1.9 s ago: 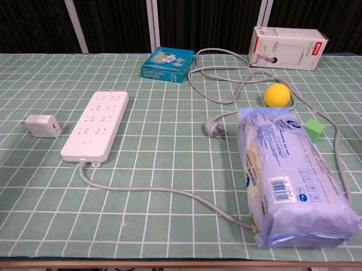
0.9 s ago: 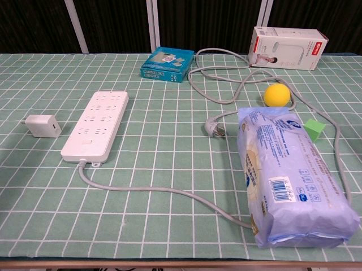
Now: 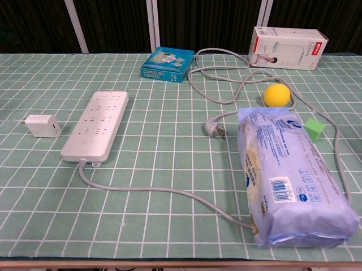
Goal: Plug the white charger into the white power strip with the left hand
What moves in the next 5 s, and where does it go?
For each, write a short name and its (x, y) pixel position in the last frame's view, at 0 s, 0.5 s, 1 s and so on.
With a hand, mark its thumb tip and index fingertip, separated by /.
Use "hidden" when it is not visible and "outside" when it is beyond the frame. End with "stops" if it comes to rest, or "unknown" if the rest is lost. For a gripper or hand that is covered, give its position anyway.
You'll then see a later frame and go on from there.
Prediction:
white charger: (42, 126) (42, 126) (42, 126) (42, 126) (43, 125) (44, 125) (46, 123) (46, 112) (29, 95) (35, 106) (41, 115)
left robot hand: outside (16, 123)/(37, 91) (37, 135)/(51, 111) (46, 138)/(54, 117) (45, 133)/(50, 115) (47, 131)/(50, 115) (50, 129)/(52, 113) (51, 116)/(50, 100) (28, 94)/(31, 81) (33, 108)/(40, 92) (40, 117)/(45, 102)

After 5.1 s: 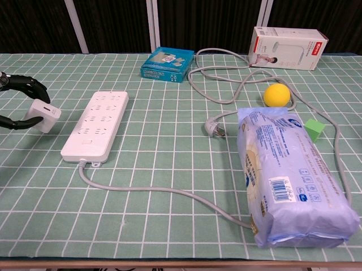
white charger: (42, 116) (43, 125) (40, 133) (36, 137) (27, 135) stops
left robot hand: (41, 119)/(46, 104) (43, 128)/(49, 113) (40, 137)/(46, 123) (34, 141)/(44, 125) (11, 138)/(33, 115) (12, 121)/(37, 94) (16, 114)/(38, 87) (0, 110)/(7, 84) (0, 125)/(24, 101) (9, 139)/(31, 116) (8, 143)/(26, 121)

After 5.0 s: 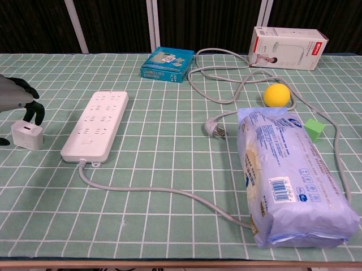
white charger: (27, 135) (27, 135) (27, 135) (27, 135) (28, 134) (35, 95) (48, 80) (63, 95) (75, 106) (84, 113) (86, 116)
left robot hand: (8, 143)/(26, 121) (16, 140)/(27, 122) (22, 141)/(31, 124) (23, 142)/(32, 125) (26, 138)/(33, 123) (32, 99)/(36, 81) (43, 83)/(46, 65) (60, 97)/(65, 81) (73, 108)/(77, 92) (82, 115)/(85, 99) (85, 118)/(87, 102)

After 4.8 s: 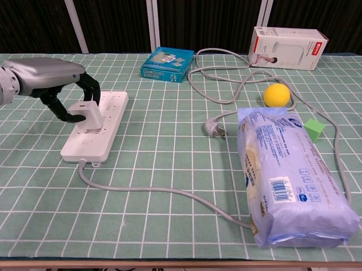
left robot hand: (84, 118)/(87, 102) (85, 118)/(88, 103) (86, 120)/(89, 104) (87, 122)/(89, 106) (87, 124)/(90, 108) (87, 125)/(90, 108) (82, 125)/(100, 101) (87, 95)/(111, 68) (92, 46)/(100, 46) (97, 55)/(90, 66) (100, 80)/(90, 86)

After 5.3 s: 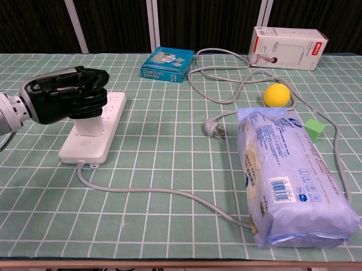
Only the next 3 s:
left robot hand: (100, 85)/(89, 90) (96, 94)/(86, 99) (96, 95)/(86, 99) (95, 97)/(86, 101) (92, 87)/(83, 92) (70, 41)/(75, 62) outside

